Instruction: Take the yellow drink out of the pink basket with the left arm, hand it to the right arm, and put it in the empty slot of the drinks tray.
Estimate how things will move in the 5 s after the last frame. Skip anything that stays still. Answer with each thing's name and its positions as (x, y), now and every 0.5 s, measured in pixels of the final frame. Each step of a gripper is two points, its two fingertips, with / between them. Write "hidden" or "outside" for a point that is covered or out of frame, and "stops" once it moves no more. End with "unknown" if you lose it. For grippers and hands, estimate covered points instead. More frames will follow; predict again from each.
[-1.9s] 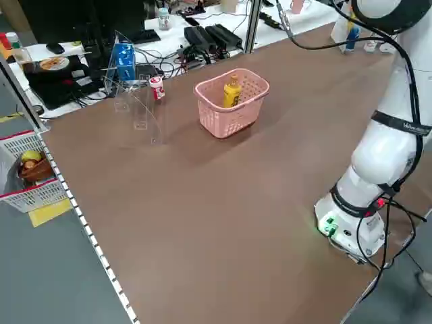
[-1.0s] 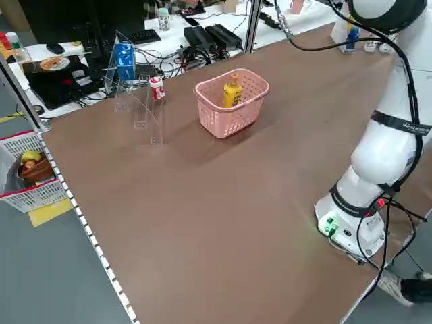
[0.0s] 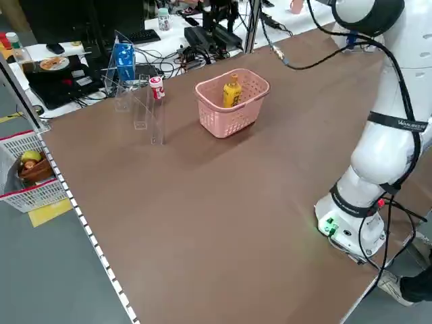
left gripper: (210, 36)/(230, 31) (215, 50)/(234, 43) (220, 63)/(237, 55) (224, 74)/(240, 65) (228, 82)/(242, 73) (228, 83)/(242, 74) (229, 84)/(241, 76) (230, 84)/(240, 77) (230, 84)/(239, 78) (231, 83)/(238, 77) (230, 77)/(238, 72)

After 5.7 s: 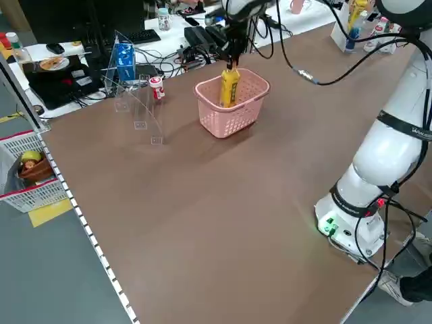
yellow drink bottle: (229, 86) (229, 62) (247, 49) (264, 37) (281, 28) (298, 33) (315, 39) (314, 50) (313, 57) (312, 60) (311, 63)
left gripper: (229, 69)/(237, 64) (231, 40)/(238, 35) (248, 26)/(255, 23) (265, 13)/(271, 10) (283, 3)/(288, 1) (302, 9)/(307, 8) (321, 16)/(326, 14) (321, 29)/(326, 28) (321, 37)/(326, 36) (320, 41)/(325, 40) (319, 46)/(323, 45)

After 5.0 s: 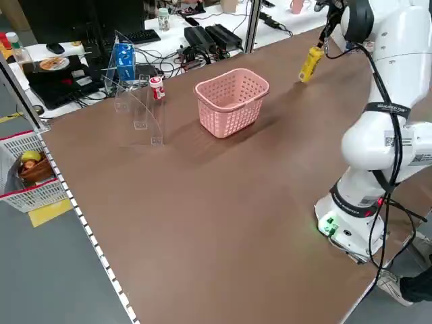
right gripper: outside outside outside outside outside (313, 31)/(325, 29) (312, 37)/(322, 35) (311, 43)/(319, 41) (311, 49)/(317, 47) outside outside

